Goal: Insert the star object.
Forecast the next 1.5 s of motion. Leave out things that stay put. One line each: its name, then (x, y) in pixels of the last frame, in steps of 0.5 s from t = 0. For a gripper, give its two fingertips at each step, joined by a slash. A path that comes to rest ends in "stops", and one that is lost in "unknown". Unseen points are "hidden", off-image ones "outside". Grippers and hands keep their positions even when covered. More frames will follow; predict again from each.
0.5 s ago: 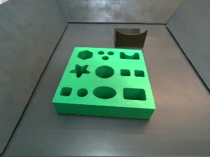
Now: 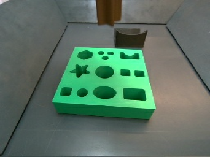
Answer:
brown star peg: (109, 3) (96, 26) (77, 50) (76, 61)
robot gripper: outside (101, 29)/(84, 23) (79, 53)/(65, 47) (78, 65)/(65, 58)

